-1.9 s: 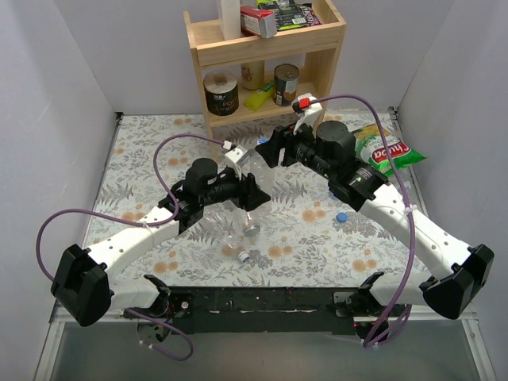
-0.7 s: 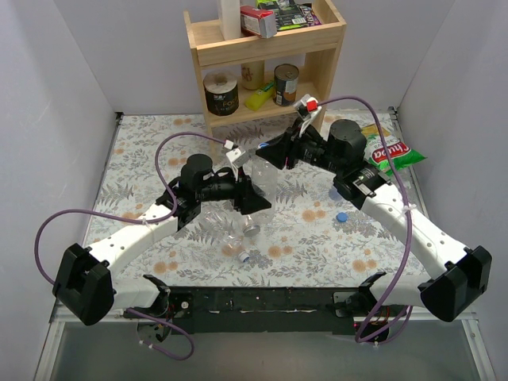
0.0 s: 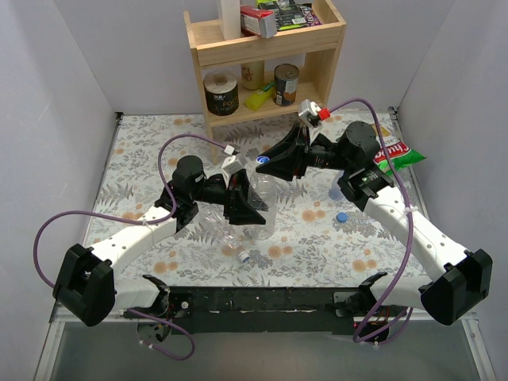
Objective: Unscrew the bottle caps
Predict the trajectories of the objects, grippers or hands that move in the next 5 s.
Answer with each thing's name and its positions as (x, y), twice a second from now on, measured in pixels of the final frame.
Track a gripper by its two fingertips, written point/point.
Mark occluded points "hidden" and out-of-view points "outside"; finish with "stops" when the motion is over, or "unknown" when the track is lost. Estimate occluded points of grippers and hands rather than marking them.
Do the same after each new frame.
clear plastic bottle: (262, 202) (260, 186) (257, 176) (257, 178) (259, 180) (261, 183) (265, 191) (269, 200) (268, 197) (265, 190) (259, 176)
blue and white bottle cap: (263, 160) (262, 147) (258, 141) (260, 141) hidden hidden hidden (275, 158) (274, 156) (272, 150) (262, 141)
robot's left gripper: (268, 209)/(266, 219) (263, 190)/(268, 199) (257, 183)/(266, 191) (257, 186)/(267, 193) (258, 188)/(268, 195) (262, 192)/(271, 199) (264, 194)/(273, 202) (273, 209)/(274, 219) (272, 209)/(273, 220) (268, 195)/(273, 205) (258, 184)/(267, 192)
robot's right gripper: (256, 167)/(257, 160) (269, 163)/(276, 148) (271, 152)/(283, 142) (256, 148)/(266, 142) (257, 150)/(267, 145) (256, 151)/(266, 146) (257, 150)/(264, 146) (267, 164)/(268, 156) (270, 172)/(271, 154) (278, 171)/(283, 150) (270, 149)/(283, 138)

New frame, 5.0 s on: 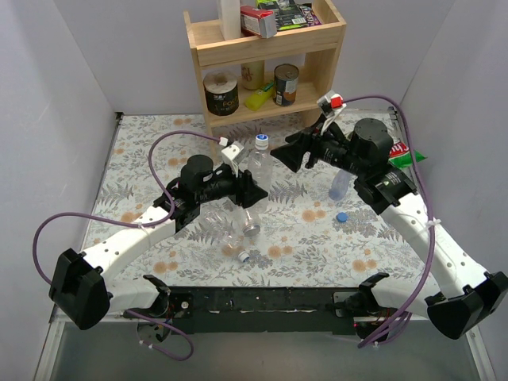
clear plastic bottle: (259, 176) (260, 179) (261, 181) (262, 182) (266, 186) (275, 201) (266, 187) (220, 144) (222, 147) stops
blue and white bottle cap: (262, 141) (264, 141) (266, 143) (266, 144) (269, 145) (284, 144) (294, 137) hidden hidden hidden hidden
robot's left gripper: (258, 184)/(267, 192) (258, 186)/(268, 194) (261, 188)/(270, 196) (262, 189)/(271, 198) (267, 192)/(274, 202) (278, 210)/(278, 222) (266, 194)/(272, 204) (221, 155)/(234, 160) (223, 157)/(235, 162) stops
robot's right gripper: (272, 150)/(285, 139) (256, 149)/(271, 140) (255, 149)/(269, 141) (258, 147)/(265, 143) (263, 146)/(268, 142) (278, 148)/(279, 142) (288, 142)/(292, 135) (275, 199)/(281, 194) (288, 227)/(295, 223) (294, 229)/(301, 227) (295, 227)/(303, 226)

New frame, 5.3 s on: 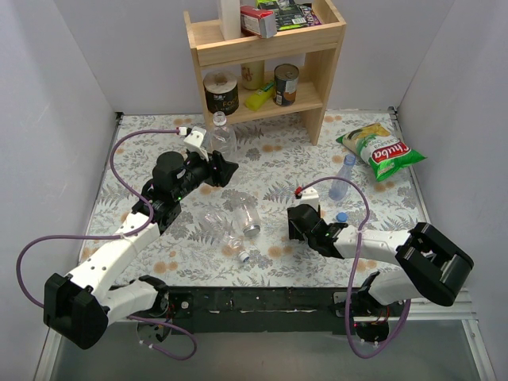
clear plastic bottle: (224, 148) (244, 164) (260, 180) (267, 191) (267, 191) (285, 192) (298, 192) stops
robot's left gripper: (224, 158)/(237, 163) (232, 163)/(243, 170) (262, 192)/(269, 202) (266, 198)/(273, 208) (262, 195)/(274, 213) (244, 171)/(262, 185) (222, 157)/(244, 163) stops
robot's right gripper: (292, 226)/(306, 224) (292, 211)/(310, 208) (276, 152)/(291, 144) (269, 165)/(281, 158) (272, 163)/(276, 161) (298, 170)/(304, 167) (298, 172)/(304, 168) (298, 176)/(303, 173) (298, 176)/(306, 172) (291, 179)/(312, 169) (269, 176)/(292, 162)

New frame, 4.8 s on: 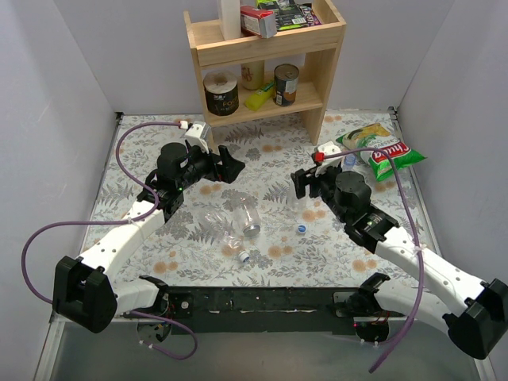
clear wide-mouth jar: (247, 214) (247, 214) (247, 214) (247, 214) (246, 214) (245, 213) (241, 207) (250, 225) (258, 242) (260, 248) (262, 252)
silver jar lid: (252, 230) (252, 230) (252, 230) hidden hidden hidden hidden hidden (282, 248) (283, 252) (285, 255)
robot's left gripper: (222, 157)/(244, 163) (199, 155)/(226, 155) (192, 151)/(220, 150) (195, 151)/(222, 152) (196, 152)/(223, 152) (196, 152)/(223, 152) (204, 152)/(229, 155) (238, 169)/(250, 188) (258, 212)/(257, 235) (265, 239)/(262, 262) (265, 251)/(264, 267)
robot's right gripper: (291, 174)/(314, 163) (242, 198)/(263, 182) (239, 224)/(259, 213) (243, 230)/(261, 221) (244, 231)/(261, 224) (246, 229)/(259, 223) (249, 223)/(262, 216) (272, 226)/(281, 218) (278, 251)/(282, 247) (280, 257)/(282, 254) (281, 257)/(283, 255)

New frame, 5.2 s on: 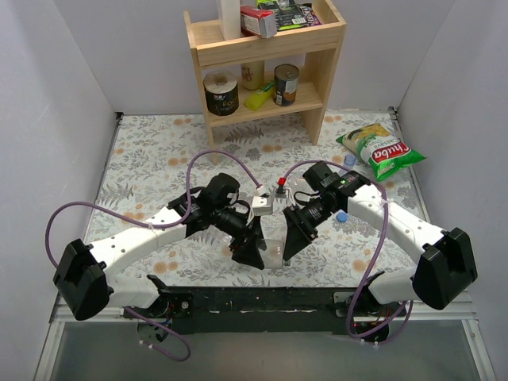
clear wide-mouth jar: (263, 252) (265, 236) (255, 210) (246, 197) (243, 196) (246, 197) (251, 201) (252, 204) (254, 212) (252, 208) (249, 202)
silver jar lid: (287, 255) (287, 227) (271, 197) (258, 181) (253, 178) (253, 179) (253, 181) (253, 183) (257, 189) (256, 185) (251, 179)
robot's left gripper: (267, 250)/(265, 266) (268, 232)/(272, 250) (255, 203)/(267, 220) (243, 191)/(257, 206) (239, 190)/(255, 204) (244, 190)/(260, 204) (252, 199)/(268, 215) (254, 198)/(264, 211) (261, 210)/(264, 227) (259, 209)/(263, 227) (246, 194)/(259, 207)
robot's right gripper: (282, 256)/(285, 254) (283, 232)/(287, 229) (273, 184)/(282, 178) (252, 175)/(263, 170) (249, 174)/(256, 171) (250, 174)/(259, 170) (249, 181)/(257, 175) (249, 179)/(256, 172) (257, 194)/(258, 183) (259, 190)/(262, 172) (256, 175)/(266, 167)

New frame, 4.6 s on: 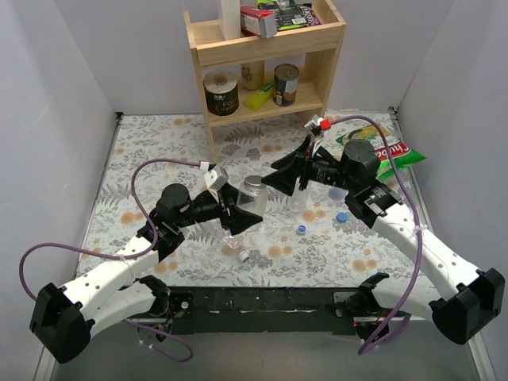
clear wide-mouth jar: (251, 205) (248, 200) (246, 198) (248, 200) (248, 200) (251, 202) (238, 191) (225, 180) (218, 174) stops
robot's left gripper: (254, 200)/(262, 216) (245, 194)/(258, 206) (245, 195)/(259, 207) (247, 197)/(261, 210) (248, 197)/(261, 210) (252, 202)/(263, 216) (261, 208)/(266, 227) (225, 174)/(241, 186) (215, 171)/(233, 179) stops
robot's right gripper: (262, 178)/(270, 165) (252, 173)/(263, 166) (248, 180)/(259, 175) (243, 179)/(254, 174) (243, 179)/(253, 174) (246, 180)/(255, 173) (259, 177)/(264, 168) (262, 182)/(270, 172) (251, 231)/(261, 221) (257, 240)/(269, 232) (253, 243)/(265, 236)

